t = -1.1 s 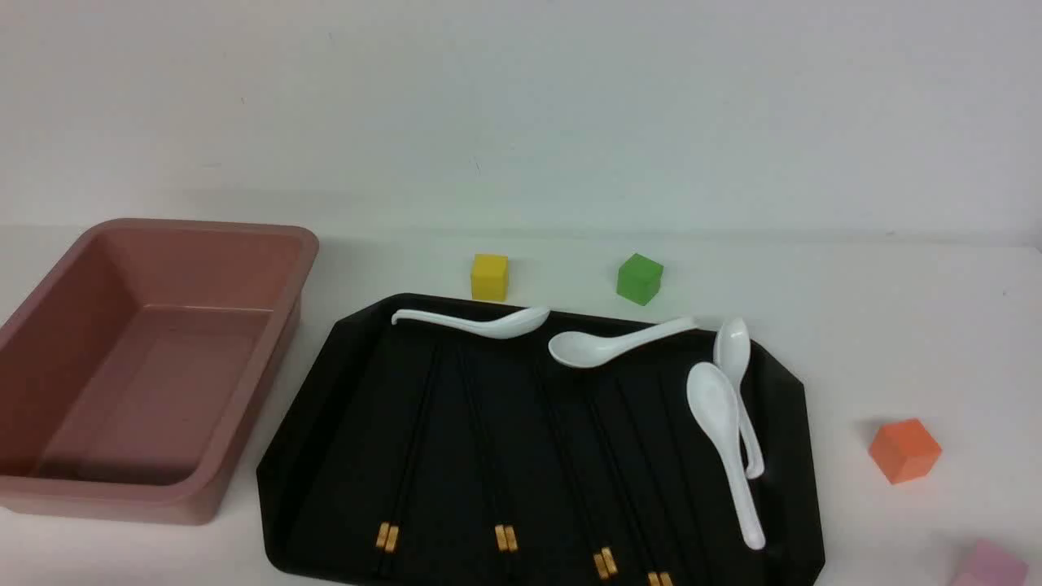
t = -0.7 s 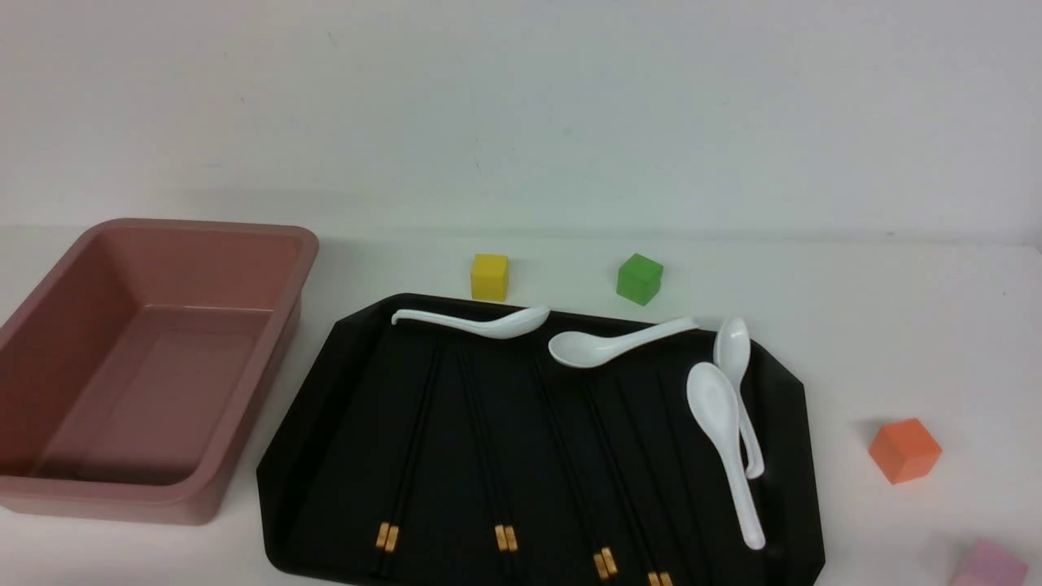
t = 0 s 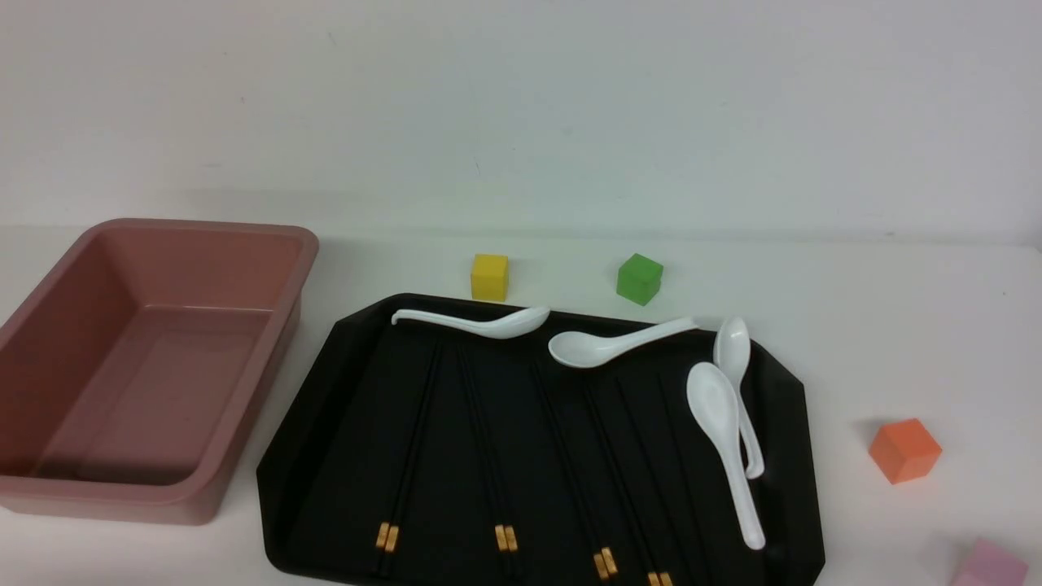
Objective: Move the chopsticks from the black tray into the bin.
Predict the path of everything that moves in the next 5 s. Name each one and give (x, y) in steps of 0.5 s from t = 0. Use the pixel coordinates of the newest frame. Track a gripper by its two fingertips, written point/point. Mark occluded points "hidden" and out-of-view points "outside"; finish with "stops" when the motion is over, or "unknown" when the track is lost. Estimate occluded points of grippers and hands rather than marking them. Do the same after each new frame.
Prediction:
black chopstick with gold band: (404, 454) (404, 454) (404, 454) (404, 454) (404, 454) (404, 454) (404, 454) (406, 455) (382, 405) (273, 358) (115, 352)
black chopstick with gold band: (414, 456) (414, 456) (414, 456) (414, 456) (414, 456) (414, 456) (414, 456) (416, 457) (391, 407) (283, 359) (124, 350)
robot's left gripper: outside outside/(75, 576) (50, 533)/(14, 503) (147, 418)/(147, 418) (265, 464)/(265, 464) (403, 469)/(427, 467) (424, 464)/(470, 467) (414, 460)/(458, 464) (434, 465)/(449, 465) (168, 280)/(186, 274) (135, 348)/(152, 341)

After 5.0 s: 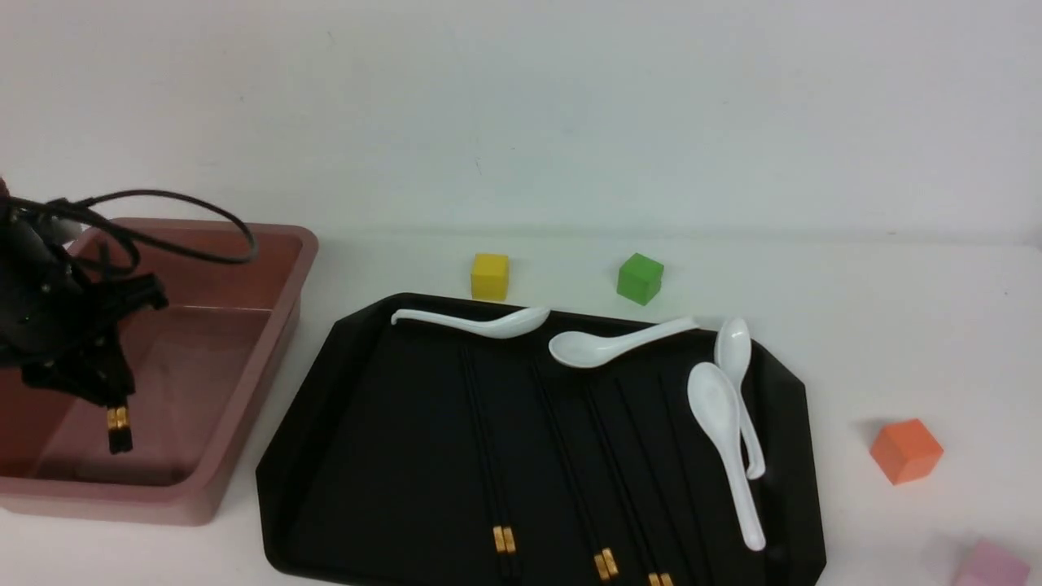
black chopstick with gold band: (104, 352) (126, 402) stops
black chopstick with gold band: (114, 350) (158, 400) stops
robot's left gripper: (135, 350)/(153, 343) (91, 271)/(109, 265) (74, 327)/(74, 327) (2, 400)/(2, 400) (2, 403)/(2, 403) (43, 565)/(44, 565) outside stops

